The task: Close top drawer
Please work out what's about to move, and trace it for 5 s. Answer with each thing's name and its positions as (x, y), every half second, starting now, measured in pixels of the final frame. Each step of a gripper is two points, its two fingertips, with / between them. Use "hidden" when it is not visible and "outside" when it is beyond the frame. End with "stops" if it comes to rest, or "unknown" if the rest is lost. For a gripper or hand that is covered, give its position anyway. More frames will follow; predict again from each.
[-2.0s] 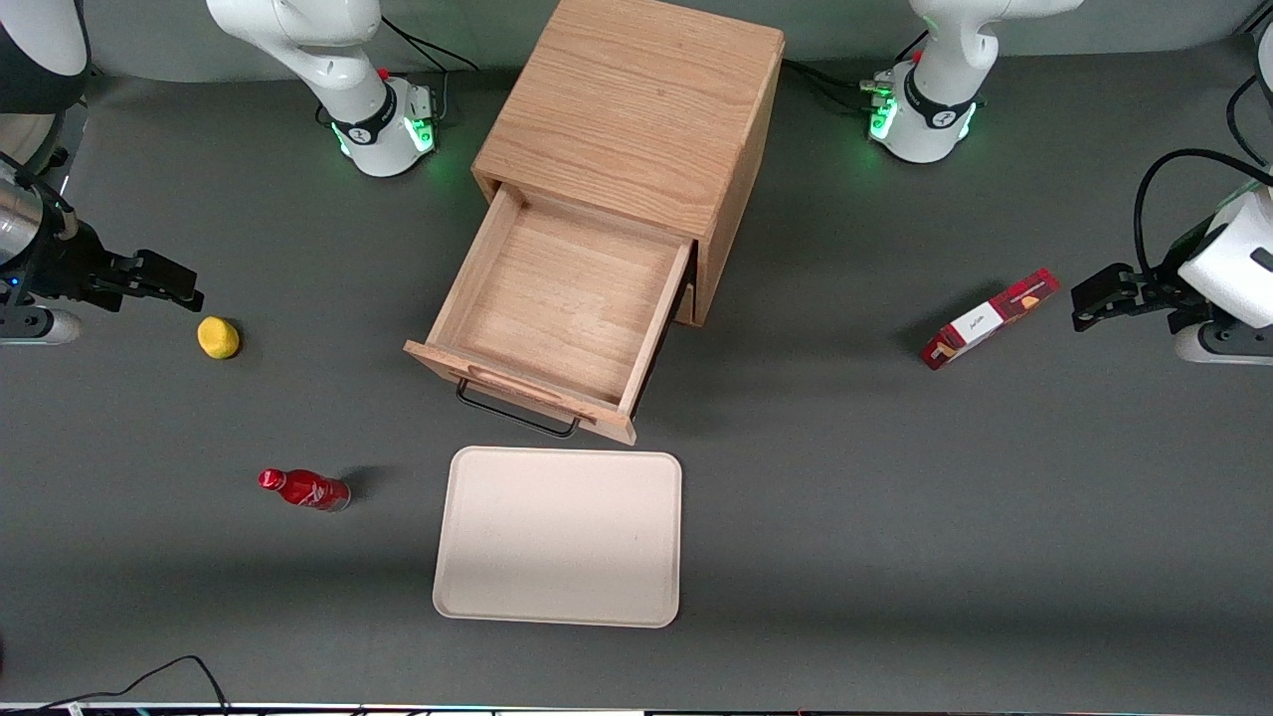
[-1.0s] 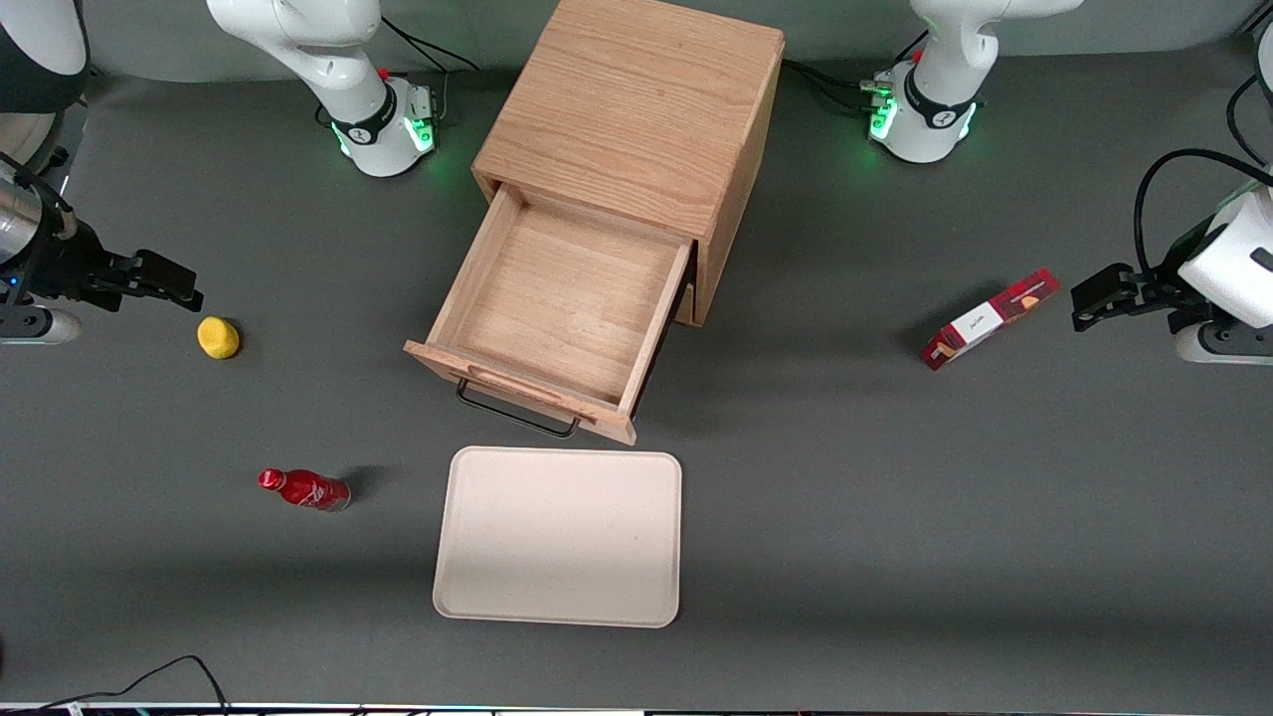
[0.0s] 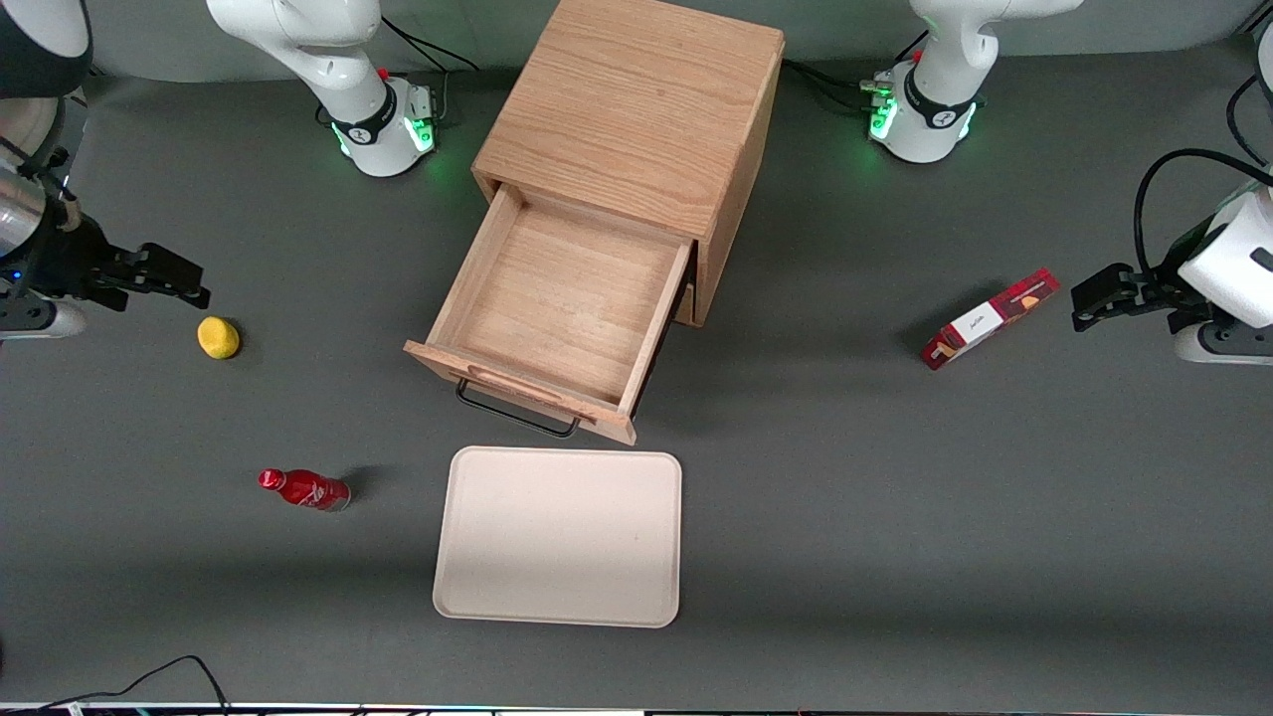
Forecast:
gripper: (129, 305)/(204, 303) (232, 330)/(311, 311) (329, 309)/(409, 288) (353, 309)/(432, 285) (364, 335)/(430, 281) (378, 363)/(418, 290) (400, 398)/(429, 326) (427, 415)/(452, 349) (435, 434)/(466, 372) (449, 455)/(482, 397) (470, 458)/(501, 402)

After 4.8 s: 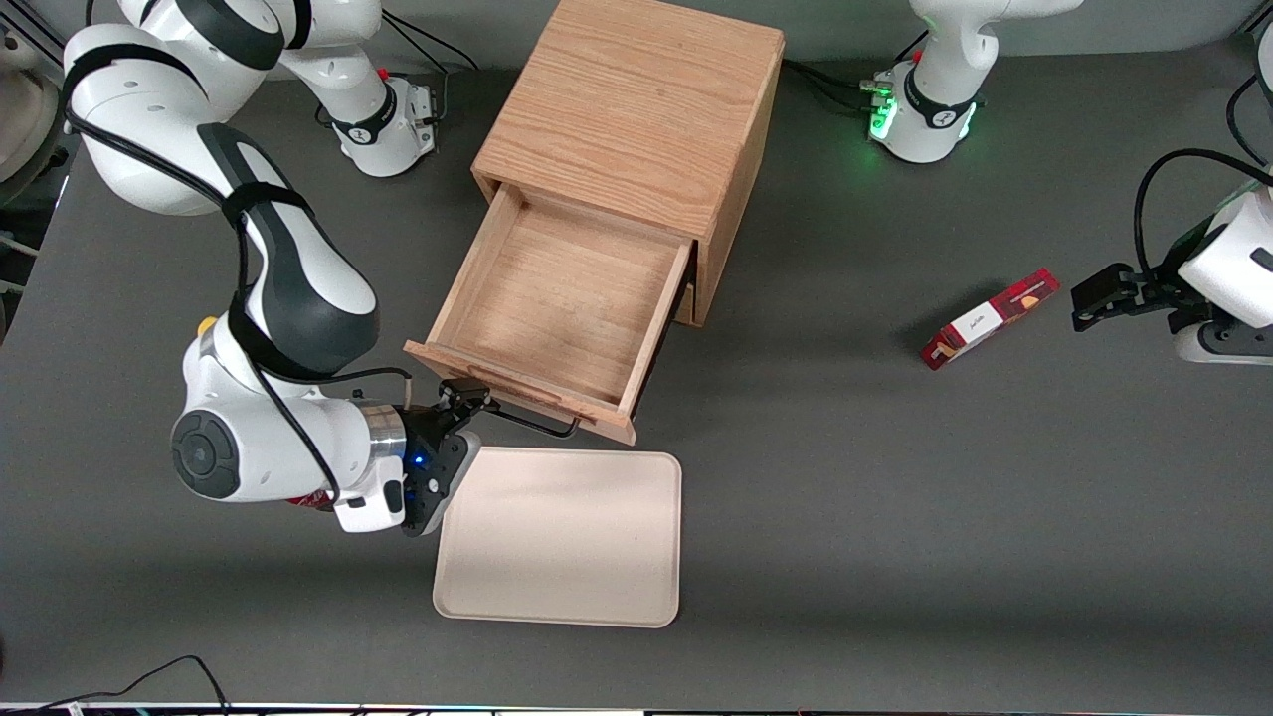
wooden top drawer: (559, 310) (559, 310) (561, 309) (566, 303) (572, 290) (586, 258) (597, 231) (605, 209) (613, 187) (618, 173) (621, 167)
gripper: (464, 461)/(495, 405) (471, 456)/(501, 400) (476, 453)/(506, 397) (488, 449)/(517, 395) (499, 437)/(530, 385) (518, 398)/(548, 345) (516, 368)/(546, 315) (525, 344)/(555, 291) (550, 313)/(579, 259) (557, 301)/(586, 249) (559, 290)/(589, 239)

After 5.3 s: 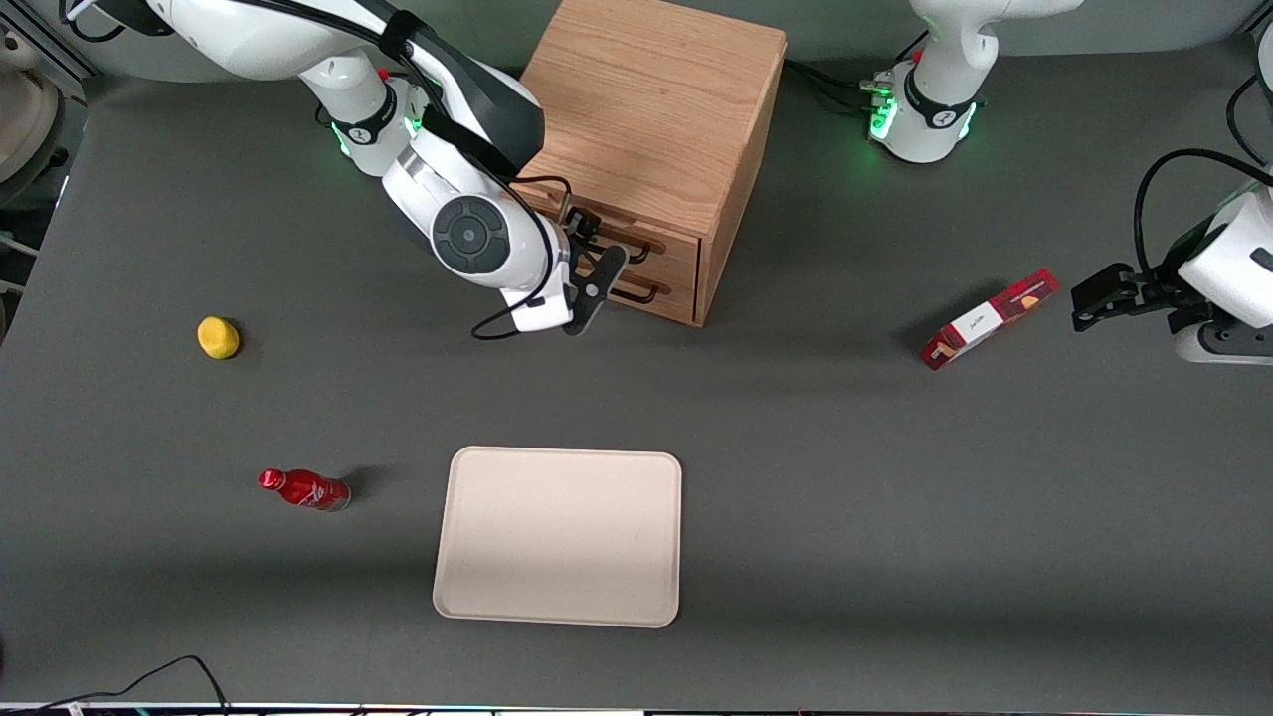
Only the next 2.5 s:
gripper: (559, 289)/(590, 238) (558, 287)/(589, 235) (555, 264)/(587, 208) (483, 239)/(528, 180) (322, 215)/(395, 172) (153, 258)/(229, 251)

